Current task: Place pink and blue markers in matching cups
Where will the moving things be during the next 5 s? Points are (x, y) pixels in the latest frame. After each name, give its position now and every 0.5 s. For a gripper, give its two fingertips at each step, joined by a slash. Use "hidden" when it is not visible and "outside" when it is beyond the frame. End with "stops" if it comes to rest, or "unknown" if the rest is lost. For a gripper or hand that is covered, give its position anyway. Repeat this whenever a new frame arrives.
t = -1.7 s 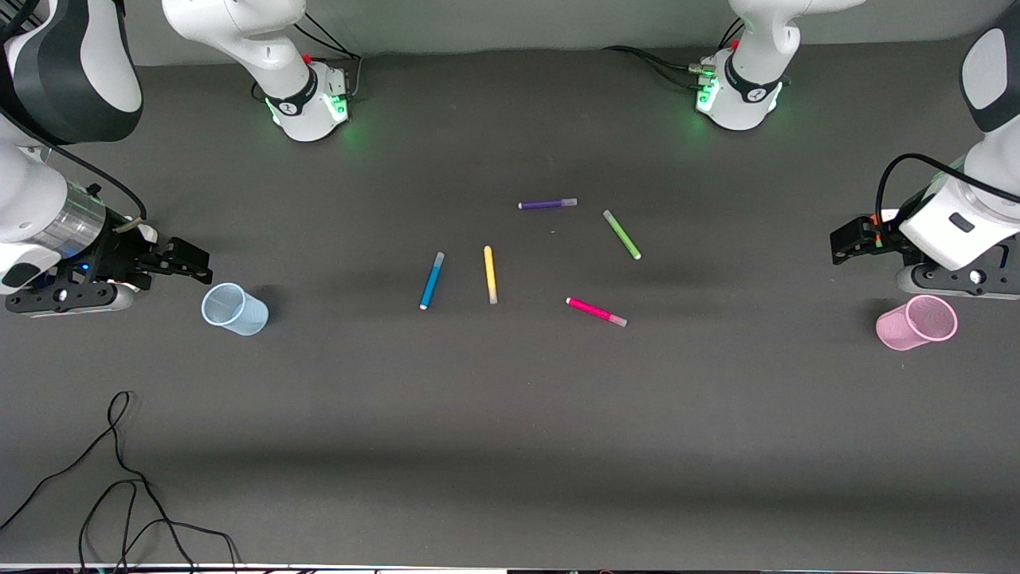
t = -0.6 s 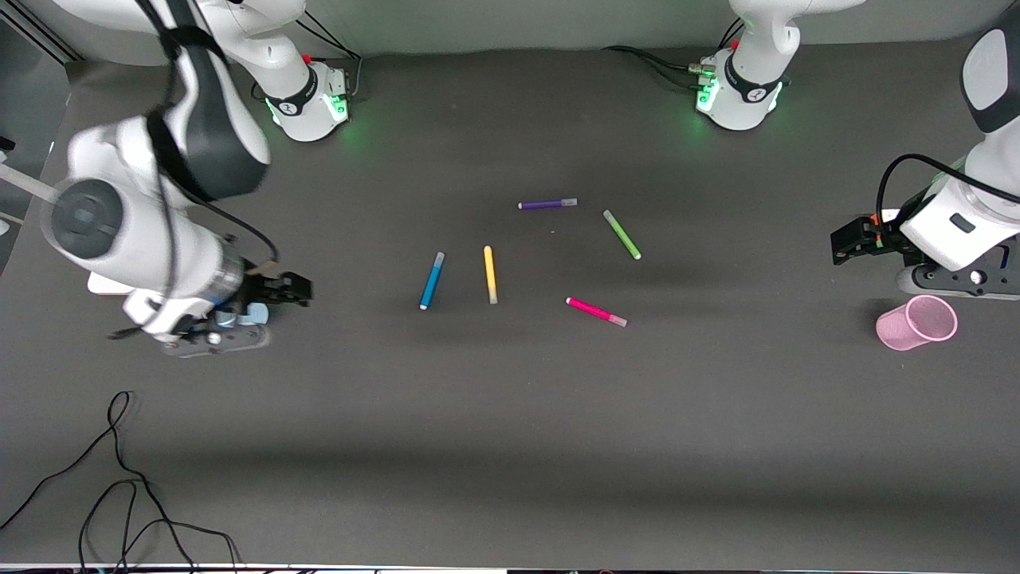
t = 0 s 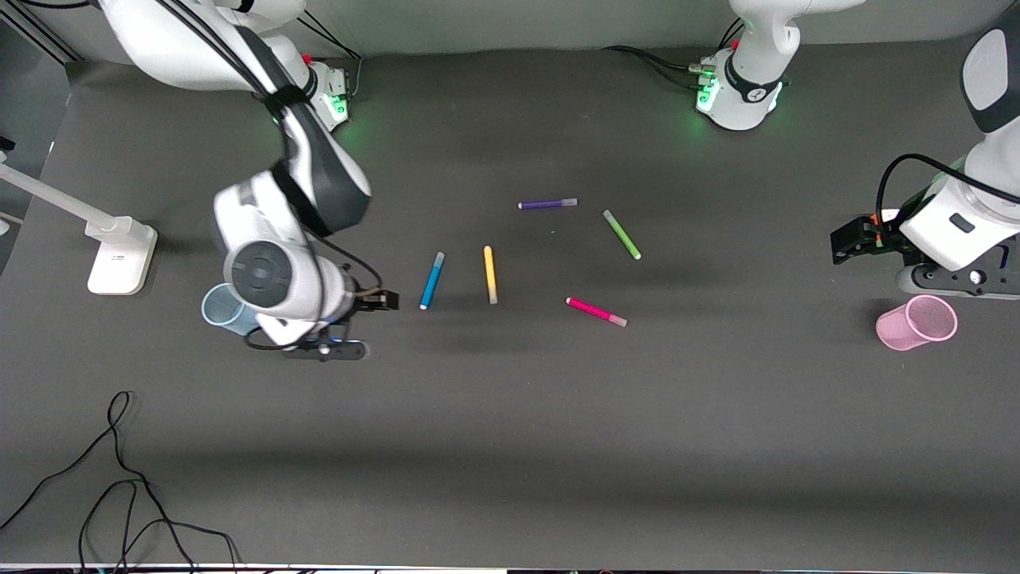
blue marker: (432, 281) (432, 281) (431, 281) (429, 281) (427, 282) (376, 292) (270, 307) (192, 307) (186, 308) (192, 310) (213, 309)
pink marker: (596, 311) (596, 311) (596, 311) (596, 311) (596, 311) (596, 311) (596, 311) (596, 311) (596, 312) (605, 315) (658, 299)
robot's left gripper: (838, 258)/(904, 262) (819, 258)/(883, 258) (722, 266)/(775, 245) (671, 298)/(707, 262) (626, 318)/(646, 276) (607, 328)/(617, 286) (591, 339)/(600, 300) (588, 330)/(597, 296) (589, 318)/(592, 305) (593, 320)/(595, 312) (656, 303)/(662, 296)
robot's right gripper: (336, 303)/(385, 304) (377, 308)/(421, 313) (394, 298)/(433, 306) (412, 290)/(439, 297) (422, 293)/(429, 295) (376, 305)/(384, 307) (251, 324)/(261, 324) (176, 321)/(186, 319) (183, 328)/(193, 326) (188, 330)/(198, 328) (192, 329)/(213, 326)

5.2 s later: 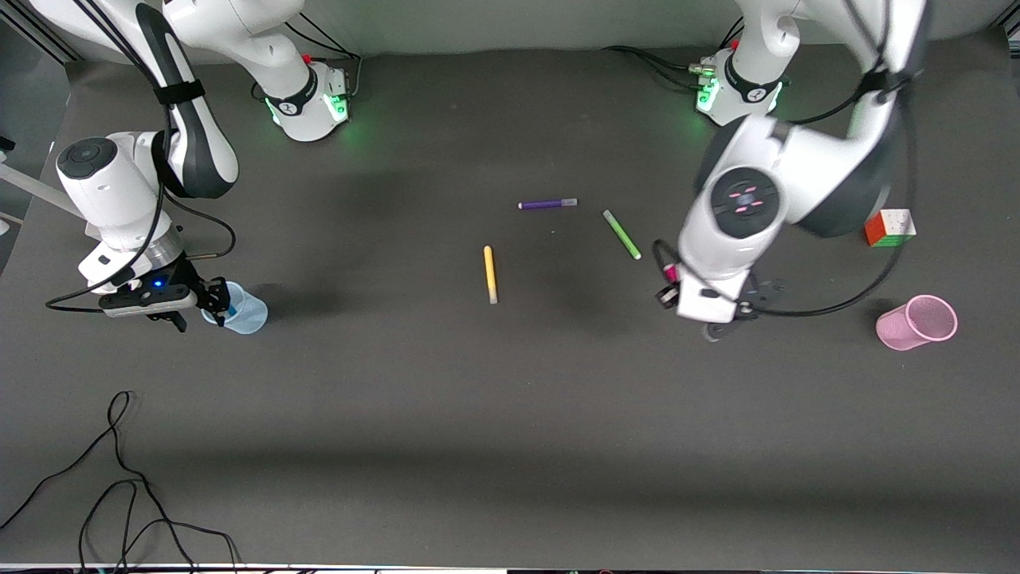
pink marker: (685, 290) (786, 275) (873, 310) (952, 307) (990, 300) (974, 305) (955, 309) (941, 312) (920, 320) (910, 325) (910, 325)
robot's left gripper: (685, 295)/(693, 290) (786, 276)/(798, 275) (872, 286)/(885, 290) (954, 292)/(965, 300) (984, 295)/(993, 304) (957, 310)/(964, 318) (939, 314)/(945, 322) (917, 314)/(923, 322) (915, 308)/(931, 328) (931, 299)/(966, 340) (972, 284)/(1018, 331)
robot's right gripper: (186, 329)/(220, 324) (177, 328)/(228, 320) (161, 313)/(215, 304) (147, 285)/(205, 275) (142, 278)/(203, 268) (142, 282)/(202, 273) (145, 289)/(205, 280) (146, 288)/(205, 280) (151, 290)/(209, 281) (144, 286)/(203, 276) (141, 284)/(201, 274)

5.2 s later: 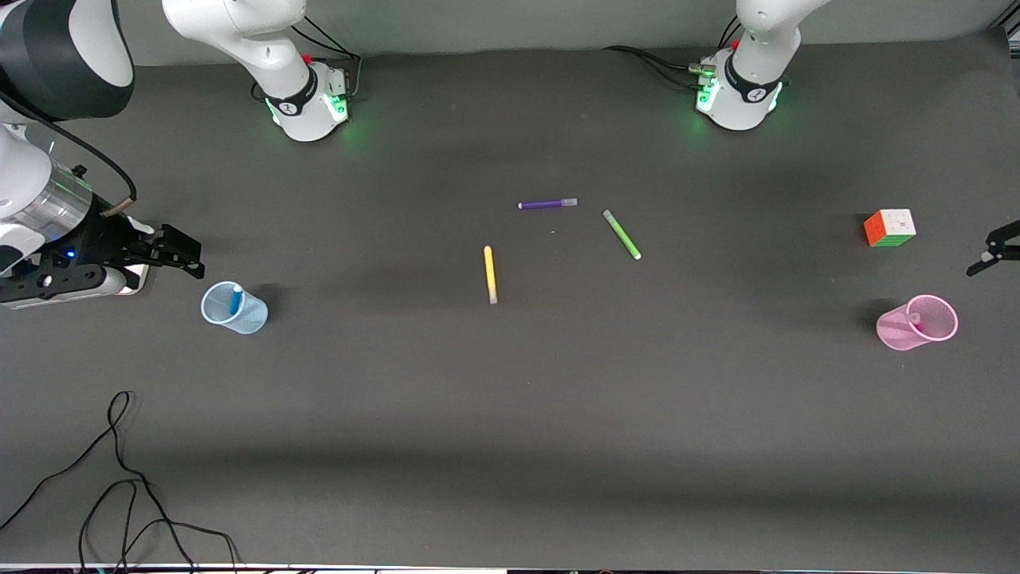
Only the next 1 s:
robot's left gripper: (971, 275)/outside (914, 259)/(982, 294) (841, 248)/(912, 266)

